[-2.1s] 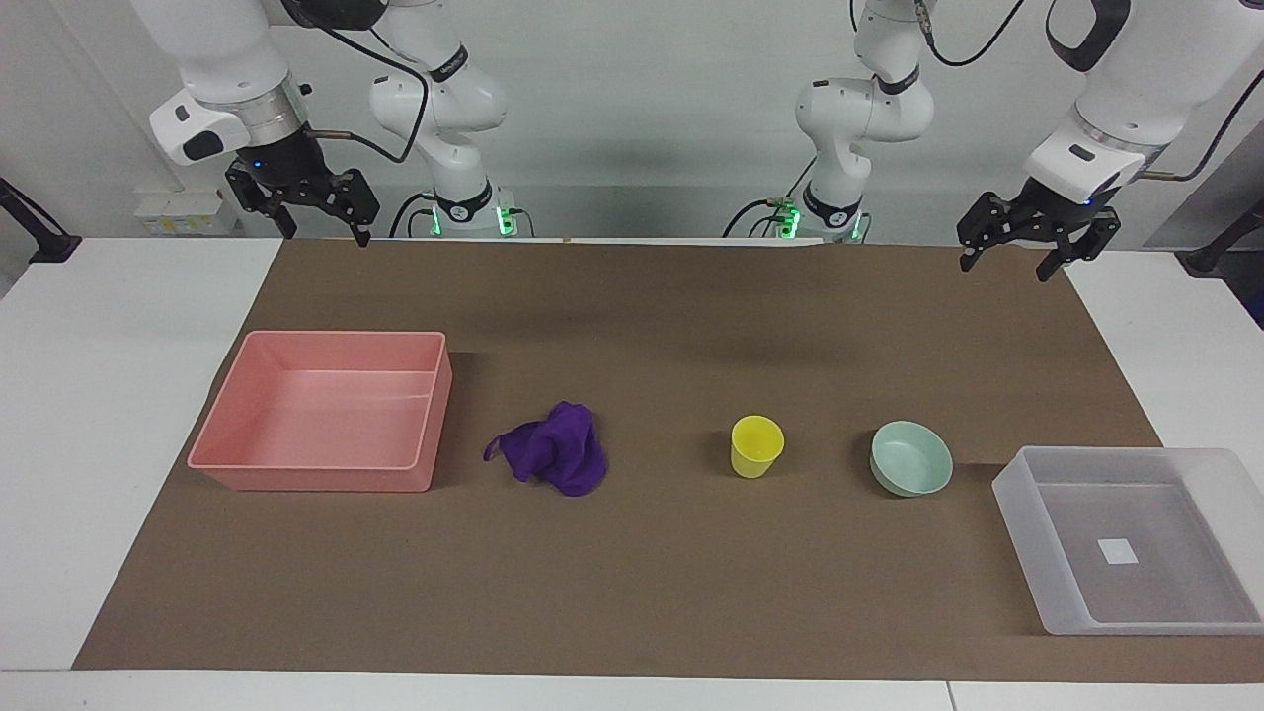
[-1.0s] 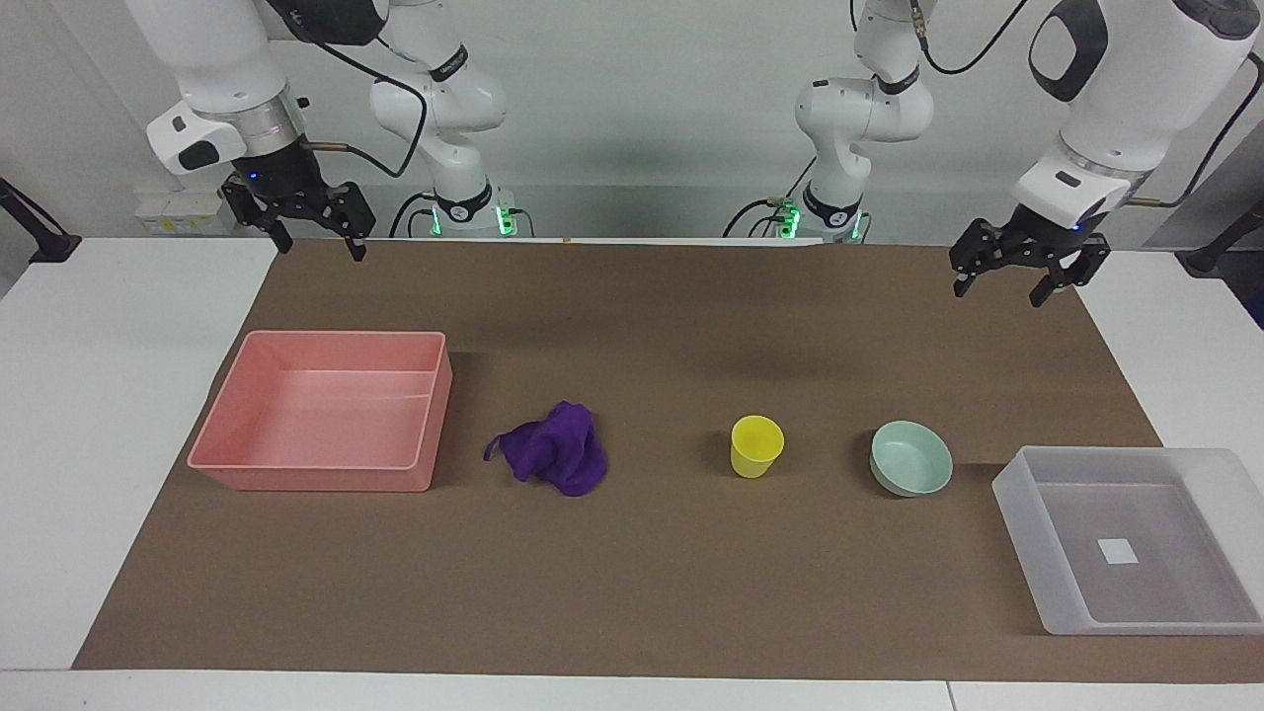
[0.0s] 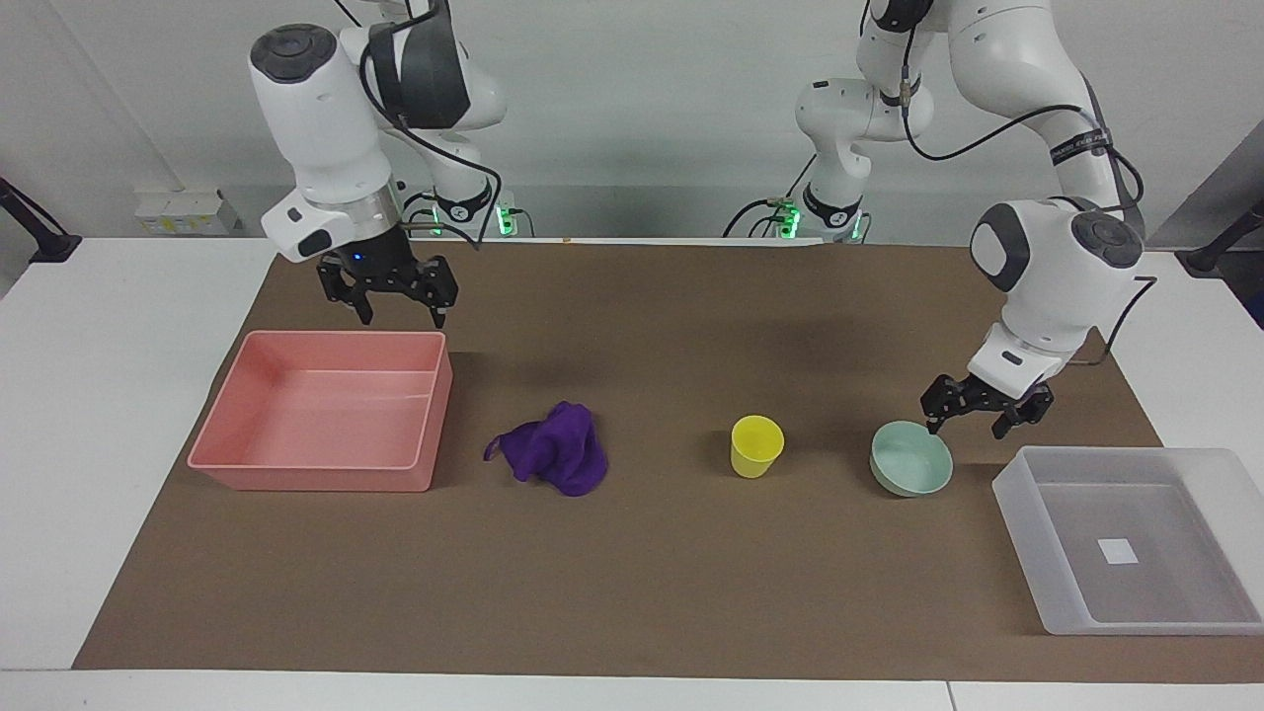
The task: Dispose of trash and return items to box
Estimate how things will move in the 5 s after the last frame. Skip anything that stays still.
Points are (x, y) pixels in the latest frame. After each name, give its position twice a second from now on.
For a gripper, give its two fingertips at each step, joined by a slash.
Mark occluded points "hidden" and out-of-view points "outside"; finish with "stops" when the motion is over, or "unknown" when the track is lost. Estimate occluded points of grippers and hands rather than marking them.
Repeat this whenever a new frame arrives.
purple cloth: (551, 448) (551, 448) (551, 449) (552, 453) (550, 443) (528, 407) (441, 376) (324, 368) (326, 396) (336, 417) (336, 420)
pale green bowl: (910, 458) (910, 458) (910, 456) (949, 456) (1062, 483) (1137, 522) (1130, 537) (1114, 537) stops
robot's left gripper: (935, 432)/(996, 436) (917, 462)/(973, 463) (933, 467)/(941, 467) (981, 458)/(984, 458) (1106, 485)/(1109, 484) (1186, 520)/(1189, 519) (1162, 535)/(1164, 534) (1143, 532)/(1185, 522) (1075, 485)/(1147, 481) (882, 450)/(950, 458) (766, 440)/(826, 446)
robot's right gripper: (373, 321)/(441, 325) (490, 408)/(552, 409) (525, 432)/(582, 429) (537, 449)/(584, 447) (561, 435)/(566, 435) (540, 390)/(545, 390) (446, 342)/(451, 343) (314, 352)/(319, 353) (327, 383)/(332, 383) (333, 409)/(338, 409) (316, 407)/(357, 412)

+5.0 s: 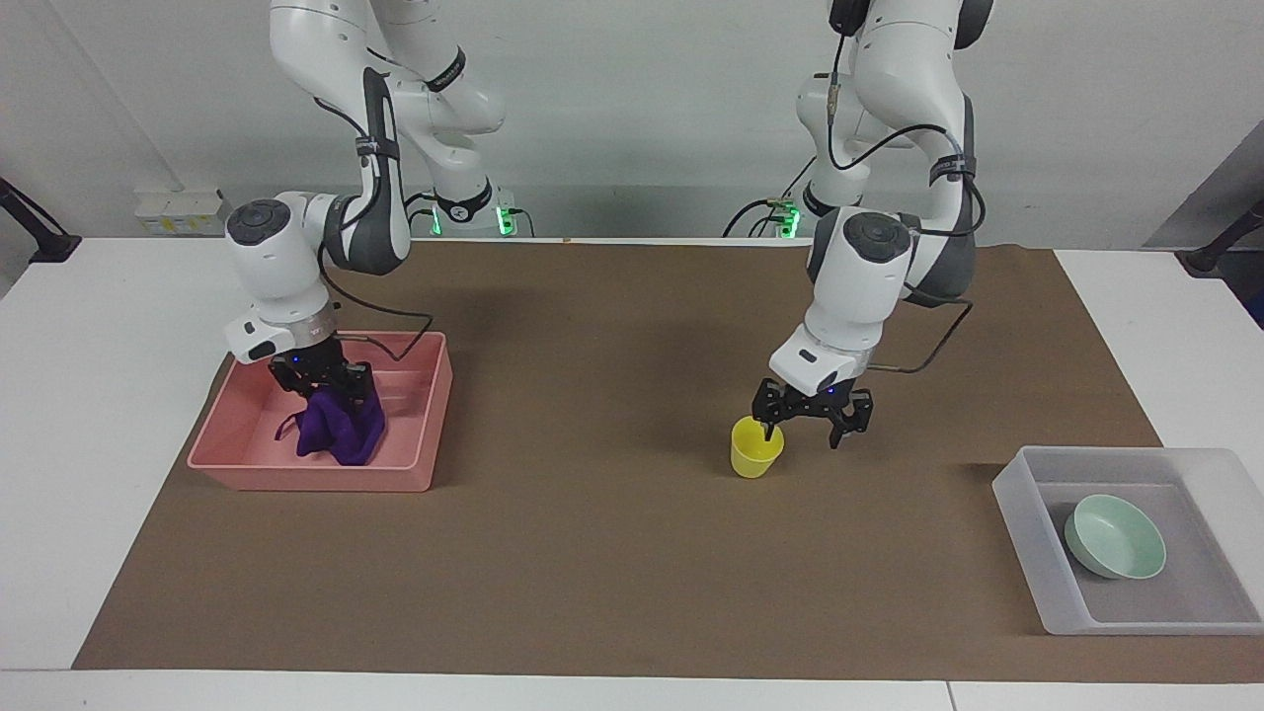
yellow cup: (756, 446) (756, 446) (822, 452) (997, 467) (1122, 492) (1133, 522) (1122, 529) stops
robot's left gripper: (771, 440)/(831, 446) (758, 457)/(789, 459) (825, 459)/(827, 459) (1011, 467)/(1013, 467) (1159, 488)/(1160, 488) (1155, 516)/(1156, 515) (1135, 526)/(1168, 511) (1084, 482)/(1152, 480) (1000, 380)/(1070, 389) (1002, 303)/(1076, 315) (978, 287)/(1051, 302)
robot's right gripper: (319, 408)/(356, 412) (313, 379)/(371, 387) (299, 300)/(363, 311) (271, 234)/(341, 244) stops

